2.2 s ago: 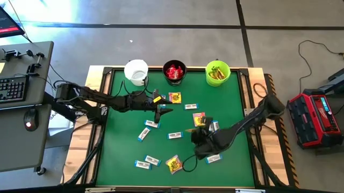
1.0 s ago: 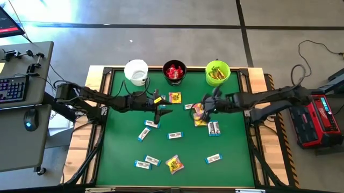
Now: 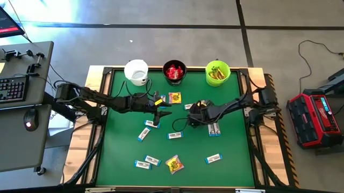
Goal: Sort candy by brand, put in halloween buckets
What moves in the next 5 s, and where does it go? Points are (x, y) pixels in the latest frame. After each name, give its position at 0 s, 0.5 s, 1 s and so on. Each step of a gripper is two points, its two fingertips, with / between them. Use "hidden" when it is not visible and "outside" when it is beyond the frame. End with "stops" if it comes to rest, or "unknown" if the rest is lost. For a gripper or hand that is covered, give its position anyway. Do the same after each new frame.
yellow and pink candy packet: (200, 107) (202, 104) (207, 92) (216, 72) (216, 71) (217, 73) (217, 74) (218, 74) hidden (218, 74) (218, 74)
robot's right gripper: (195, 113)/(198, 109) (197, 108)/(197, 108) (204, 90)/(204, 90) (218, 66)/(218, 66) (214, 66)/(214, 66) (213, 73)/(214, 72) (212, 72)/(217, 68) (215, 72)/(215, 72) (213, 69)/(213, 69) (202, 82)/(202, 82) (200, 95)/(200, 95)

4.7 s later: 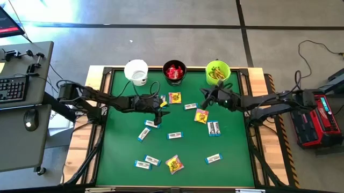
yellow and pink candy packet: (175, 98) (175, 98) (175, 98) (175, 98) (175, 98) (175, 98) (177, 101) (177, 102) (177, 102) (179, 104) (183, 108)
robot's left gripper: (169, 107)/(170, 112) (175, 110)/(175, 111) (174, 103)/(174, 108) (173, 97)/(173, 103) (172, 98)/(172, 102) (172, 101)/(172, 101) (174, 112)/(174, 112) (173, 106)/(174, 109) (174, 104)/(174, 106) (176, 107)/(176, 107) (178, 109)/(178, 109)
robot's right gripper: (200, 89)/(200, 89) (201, 96)/(201, 96) (202, 99)/(202, 99) (202, 99)/(202, 99) (202, 99)/(202, 99) (201, 105)/(201, 105) (193, 115)/(195, 108) (184, 115)/(186, 108) (184, 114)/(187, 107) stops

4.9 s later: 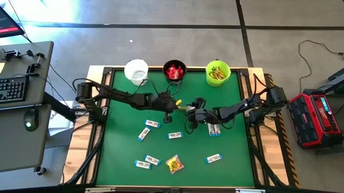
yellow and pink candy packet: (183, 107) (184, 109) (193, 97) (203, 85) (210, 76) (216, 70) stops
robot's left gripper: (178, 108)/(178, 108) (179, 111)/(179, 111) (180, 108)/(180, 110) (177, 106)/(178, 111) (176, 108)/(178, 113) (176, 108)/(177, 113) (175, 108)/(177, 113) (173, 119)/(172, 124) (164, 145)/(161, 149) (165, 157)/(161, 162) (169, 160)/(165, 165)
robot's right gripper: (184, 113)/(185, 105) (181, 111)/(182, 108) (182, 111)/(182, 111) (193, 97)/(193, 97) (216, 70)/(216, 70) (217, 71)/(217, 70) (213, 72)/(217, 68) (202, 77)/(202, 77) (196, 97)/(197, 97) (196, 103)/(196, 103) (196, 104)/(196, 104)

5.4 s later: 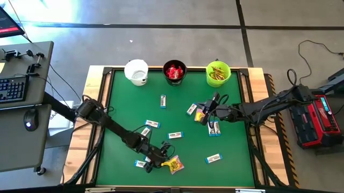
yellow and pink candy packet: (174, 164) (174, 158) (174, 152) (178, 137) (182, 116) (185, 112) (181, 122) (181, 125) (181, 126) (180, 125) (178, 124)
robot's left gripper: (170, 160)/(166, 165) (169, 161)/(169, 162) (170, 150)/(170, 150) (175, 133)/(175, 133) (180, 113)/(180, 113) (183, 109)/(183, 109) (184, 111)/(184, 111) (180, 118)/(180, 118) (175, 122)/(175, 122) (173, 127)/(173, 127) (173, 123)/(173, 123)
robot's right gripper: (196, 103)/(196, 103) (196, 103)/(196, 103) (195, 105)/(195, 105) (193, 113)/(194, 112) (188, 120)/(191, 112) (185, 116)/(190, 108) (184, 114)/(185, 113) (186, 127)/(187, 122) (187, 126)/(189, 120) (186, 124)/(187, 121) (185, 122)/(185, 122)

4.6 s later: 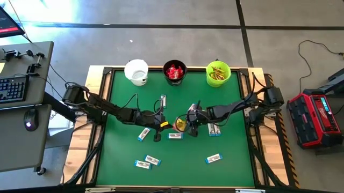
yellow and pink candy packet: (180, 125) (177, 124) (177, 124) (176, 124) (175, 123) (174, 121) (175, 118) (193, 98) (216, 72) (216, 70) hidden
robot's left gripper: (173, 127)/(173, 127) (173, 123)/(173, 123) (172, 118)/(172, 118) (174, 121)/(174, 121) (174, 121)/(174, 121) (174, 123)/(174, 123) (172, 119)/(172, 119) stops
robot's right gripper: (186, 123)/(186, 122) (185, 123)/(185, 123) (186, 129)/(185, 124) (183, 126)/(182, 121) (178, 125)/(177, 120) (176, 124)/(175, 121) (175, 121)/(175, 121) (194, 100)/(194, 100) (220, 76)/(220, 76) (222, 77)/(223, 76) (216, 75)/(219, 70)

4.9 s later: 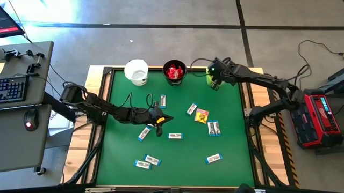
robot's right gripper: (216, 77)/(219, 72) (221, 72)/(221, 72) (214, 74)/(214, 74) (213, 74)/(213, 74) (224, 66)/(224, 66) (221, 71)/(221, 71) (213, 67)/(213, 67) (200, 81)/(200, 81) (198, 100)/(198, 100) (203, 120)/(205, 115) (198, 123)/(200, 117)

